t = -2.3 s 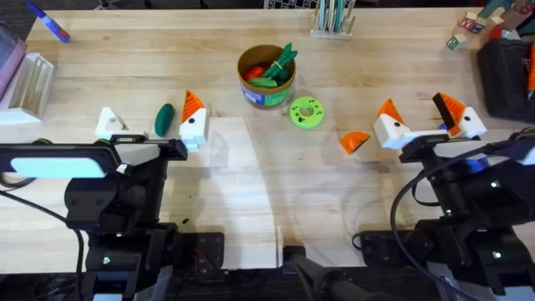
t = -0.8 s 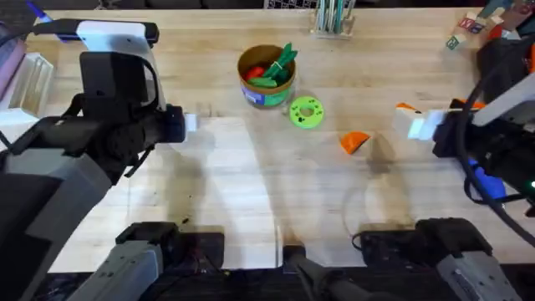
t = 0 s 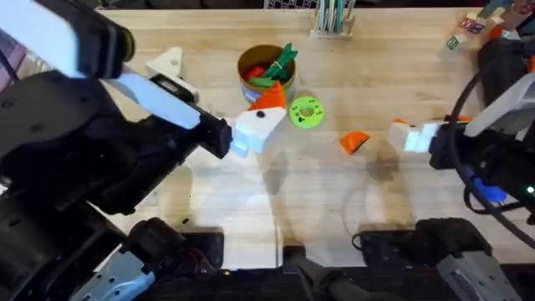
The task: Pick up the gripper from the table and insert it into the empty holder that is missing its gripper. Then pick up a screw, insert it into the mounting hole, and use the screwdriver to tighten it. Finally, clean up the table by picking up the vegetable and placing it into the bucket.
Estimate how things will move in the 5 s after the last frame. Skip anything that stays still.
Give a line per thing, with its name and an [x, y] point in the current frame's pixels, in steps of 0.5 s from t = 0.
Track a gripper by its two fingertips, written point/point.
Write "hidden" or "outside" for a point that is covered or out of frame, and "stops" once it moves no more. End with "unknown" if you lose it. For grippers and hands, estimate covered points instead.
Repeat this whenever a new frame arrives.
robot's left gripper: [225, 55]/[278, 83] [237, 64]/[286, 96] [238, 73]/[289, 119] [259, 115]/[294, 156] [262, 125]/[294, 164] [262, 125]/[294, 164] [262, 125]/[294, 164] [264, 126]/[295, 165] [269, 133]/[299, 170] stops
robot's right gripper: [399, 122]/[445, 120] [393, 166]/[436, 164] [393, 166]/[436, 164] [393, 166]/[436, 164] [393, 166]/[436, 164] [393, 166]/[436, 164] [393, 124]/[437, 122] [386, 120]/[427, 116] [377, 137]/[415, 123] [349, 147]/[376, 129] [355, 142]/[368, 134]

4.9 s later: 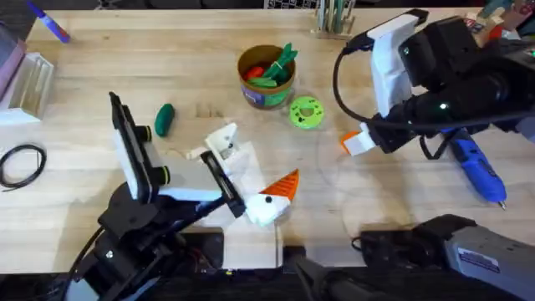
orange gripper finger: [354, 141] [354, 141] [327, 132] [287, 133] [265, 146] [261, 143] [256, 140] [249, 137] [244, 137] stops
robot's left gripper: [269, 133]/[299, 171] [269, 133]/[299, 170] [269, 133]/[299, 170] [272, 136]/[301, 174] [274, 138]/[302, 177] [274, 138]/[302, 177] [274, 137]/[302, 177] [267, 132]/[298, 168] [264, 130]/[295, 164] [277, 141]/[303, 184] [275, 139]/[302, 180]
robot's right gripper: [353, 142]/[371, 131] [362, 142]/[362, 142] [354, 119]/[354, 119] [304, 132]/[304, 132] [283, 143]/[283, 143] [281, 138]/[281, 138] [276, 136]/[276, 136] [263, 135]/[263, 135] [259, 130]/[259, 130] [258, 137]/[258, 137] [255, 134]/[255, 134]

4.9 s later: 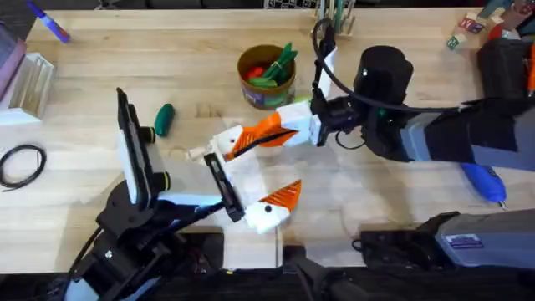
robot's left gripper: [276, 140]/[303, 182] [269, 133]/[298, 171] [273, 137]/[301, 177] stops
robot's right gripper: [257, 135]/[257, 135] [249, 130]/[249, 130] [244, 125]/[248, 134] [258, 102]/[262, 115] [291, 71]/[302, 83] [295, 123]/[318, 112] [297, 118]/[309, 110] [298, 119]/[304, 114] [299, 119]/[299, 119] [301, 107]/[301, 107] [286, 79]/[286, 79]

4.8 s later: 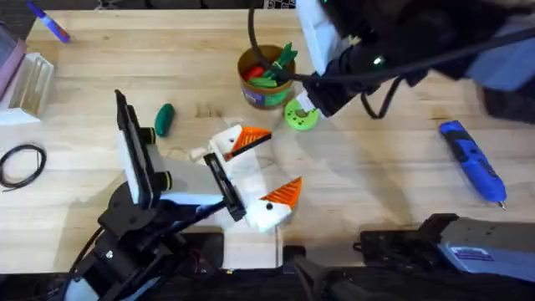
robot's right gripper: [307, 98]/[307, 98] [245, 101]/[245, 101] [229, 124]/[229, 124] [232, 131]/[232, 131] [229, 131]/[229, 131] [231, 133]/[231, 133] [232, 135]/[232, 135] stops

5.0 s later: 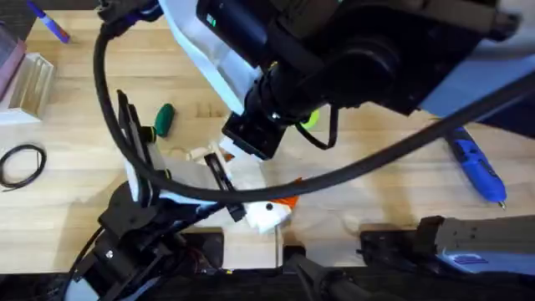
orange gripper finger: [247, 141] hidden [247, 141] [256, 153] [262, 161] stops
small black screw: hidden hidden [232, 140] [239, 152] [244, 161] stops
robot's left gripper: [275, 138]/[302, 179] [275, 139]/[302, 179] [275, 139]/[302, 179] [278, 143]/[299, 175] [288, 158]/[288, 158] stops
robot's right gripper: [231, 138]/[231, 138] [224, 146]/[249, 110] [293, 102]/[329, 71] [361, 181]/[386, 145] [374, 169]/[415, 142] [389, 130]/[439, 124] [439, 127]/[491, 127] [444, 147]/[488, 144] [439, 146]/[471, 143] [439, 149]/[477, 147] [440, 153]/[476, 151]

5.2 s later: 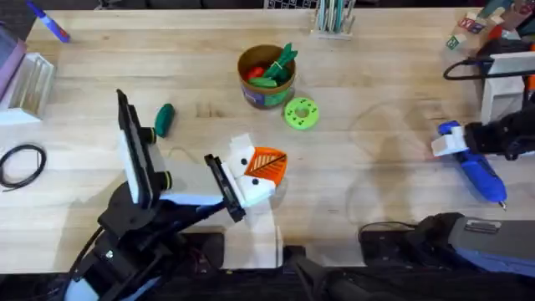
blue electric screwdriver: [472, 162] [470, 160] [477, 138] [464, 76] [373, 38] [261, 67] [237, 74] stops
robot's right gripper: [441, 154]/[477, 152] [461, 150]/[464, 150] [478, 128]/[478, 128] [485, 45]/[485, 45] outside [248, 50]/[248, 50] [225, 64]/[225, 64] [226, 66]/[226, 66] [227, 73]/[227, 73] stops

